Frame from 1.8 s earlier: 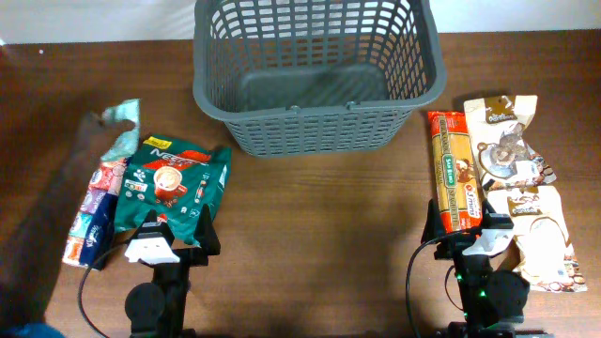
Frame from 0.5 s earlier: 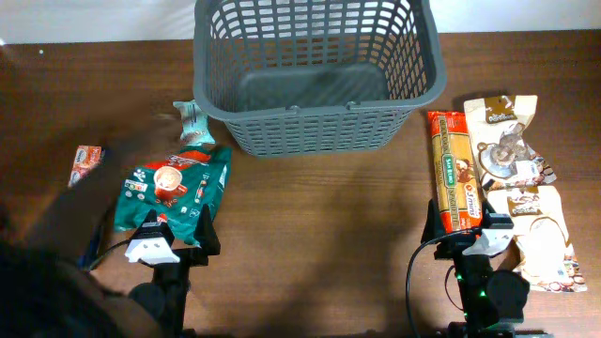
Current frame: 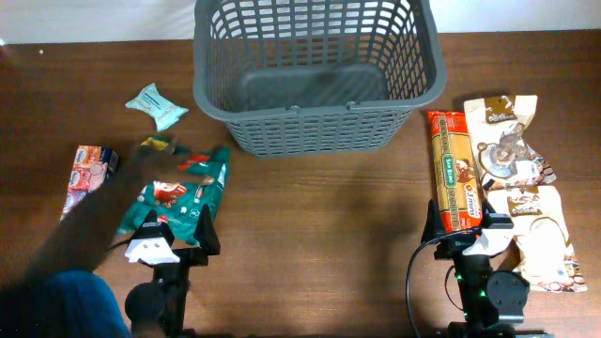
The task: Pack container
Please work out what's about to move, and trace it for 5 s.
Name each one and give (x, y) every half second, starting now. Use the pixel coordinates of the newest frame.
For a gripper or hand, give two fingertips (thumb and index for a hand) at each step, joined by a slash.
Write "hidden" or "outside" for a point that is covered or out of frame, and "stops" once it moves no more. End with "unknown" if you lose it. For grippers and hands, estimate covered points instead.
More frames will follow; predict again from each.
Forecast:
human hand: (192, 158)/(175, 139) (278, 101)/(235, 49) outside outside outside outside outside outside outside outside outside
robot's left gripper: (157, 212)/(203, 207) (157, 212)/(203, 207) (157, 212)/(203, 207) (157, 212)/(203, 207) (157, 212)/(203, 207) (157, 212)/(203, 207) (157, 212)/(203, 207) (157, 212)/(203, 207) (157, 212)/(203, 207) (141, 198)/(192, 197) (86, 153)/(157, 152)
robot's right gripper: (433, 202)/(481, 202) (433, 202)/(481, 202) (433, 202)/(481, 202) (433, 202)/(481, 202) (433, 202)/(481, 202) (434, 202)/(481, 202) (445, 191)/(497, 190) (479, 139)/(545, 139) (475, 114)/(542, 110) (486, 131)/(560, 118) (465, 145)/(529, 132)

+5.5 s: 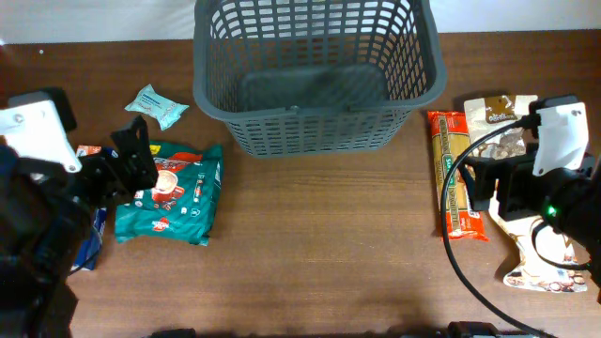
green Nescafe coffee bag: (169, 192) (169, 192) (169, 192) (169, 191) (169, 188) (169, 186) (170, 181) (169, 177) (122, 112) (144, 66) (213, 32)
robot's left gripper: (71, 138)/(143, 124) (110, 196)/(170, 179) (139, 163)/(190, 158) (171, 188)/(217, 186) (181, 215)/(225, 213) (172, 201)/(215, 198) (179, 196)/(198, 196) (184, 194)/(186, 193) (157, 155)/(159, 154) (44, 100)/(46, 99) (155, 15)/(156, 15)
robot's right gripper: (460, 161)/(523, 149) (450, 163)/(508, 153) (447, 170)/(503, 162) (447, 170)/(503, 162) (447, 172)/(503, 163) (447, 173)/(503, 164) (447, 174)/(503, 163) (452, 176)/(510, 166) stops

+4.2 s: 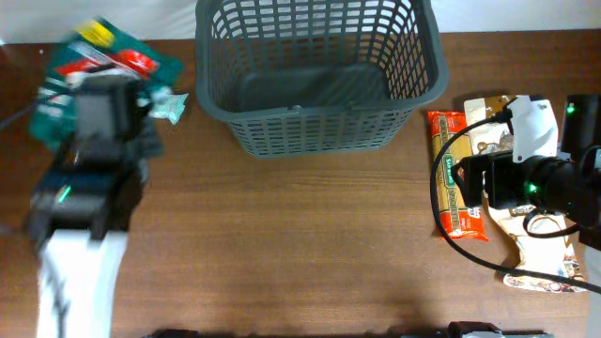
grey plastic basket: (320, 71) (320, 71) (320, 71) (320, 71) (317, 74) (311, 79) stops
green Nescafe coffee bag: (103, 86) (172, 52) (240, 18) (296, 18) (309, 53) (305, 95) (304, 111) stops
robot's left gripper: (115, 123)/(117, 123) (58, 82)/(59, 81) outside (308, 38)/(309, 38) (300, 81)/(301, 82) (269, 69)/(303, 100) outside/(276, 19) (54, 92)/(117, 74) (61, 155)/(119, 148) (71, 186)/(122, 181) (41, 186)/(93, 183)
robot's right gripper: (454, 172)/(512, 162) (454, 172)/(512, 162) (453, 180)/(511, 171) (453, 194)/(510, 186) (453, 194)/(510, 187) (453, 194)/(510, 187) (453, 192)/(510, 185) (453, 191)/(510, 184) (453, 184)/(510, 177) (497, 147)/(571, 140) (528, 108)/outside

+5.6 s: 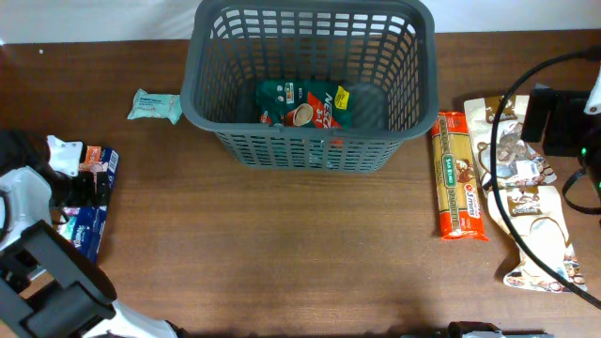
grey plastic basket: (309, 82) (309, 82) (309, 82) (309, 82) (309, 82) (308, 82) (306, 82) (304, 83) (299, 84) stops
multicoloured Kleenex tissue pack: (83, 207) (89, 204) (82, 193) (29, 106) (95, 32) (178, 25) (224, 50) (270, 75) (269, 90) (276, 106) (278, 109)
robot's left gripper: (64, 195)/(109, 192) (85, 205)/(116, 203) (93, 203)/(102, 201) outside outside outside (290, 61)/(293, 73) (274, 73)/(276, 85) (272, 89)/(274, 100) (259, 56)/(271, 103) outside
robot's right gripper: (538, 89)/outside (538, 89)/outside (538, 89)/outside (532, 91)/outside (529, 97)/outside (523, 115)/outside (517, 118)/(596, 116) (510, 127)/(587, 124) (508, 129)/(585, 126) stops

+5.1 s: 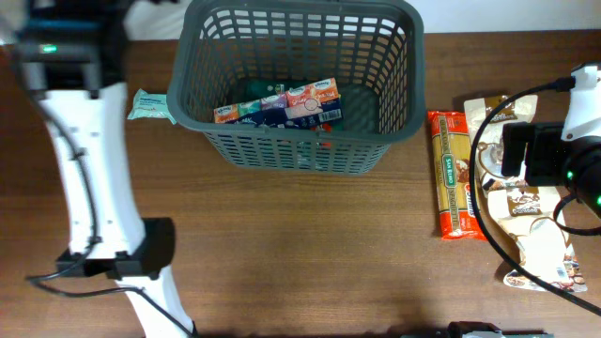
small mint-green packet: (156, 106) (156, 106) (156, 106) (156, 106) (155, 106) (154, 105) (151, 99) (148, 94) hidden hidden (263, 82)
robot's left gripper: outside (82, 65)/(132, 52) (108, 80)/(153, 81) (131, 90)/(166, 108) (153, 80)/(171, 111) (160, 89)/(173, 119) (169, 106)/(169, 106) (134, 59)/(135, 60) outside outside (273, 78)/(274, 80)
robot's right gripper: (506, 130)/(582, 126) (506, 128)/(583, 124) (506, 127)/(583, 123) (506, 127)/(583, 123) (493, 123)/(565, 118) (491, 121)/(562, 116) (491, 120)/(562, 115) (491, 120)/(562, 115) (492, 118)/(563, 112) (491, 118)/(562, 114) (490, 124)/(560, 120)

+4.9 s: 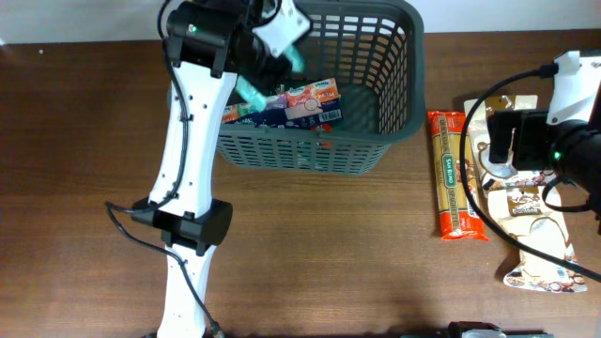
small mint-green packet: (269, 78) (235, 97) (233, 94) stops
robot's left gripper: (279, 70)/(281, 72) (232, 50)/(267, 86) (223, 16)/(270, 46) outside/(207, 7) outside outside/(155, 3) outside/(156, 11) outside/(149, 10) outside/(162, 7) stops
robot's right gripper: (491, 122)/(561, 118) (489, 131)/(559, 127) (507, 123)/(577, 129) (532, 160)/(589, 182) (544, 185)/(592, 212) (575, 147)/outside (528, 122)/(572, 118) (500, 184)/(538, 177) (533, 222)/(578, 217) (515, 231)/(558, 224) (511, 256)/(553, 246)

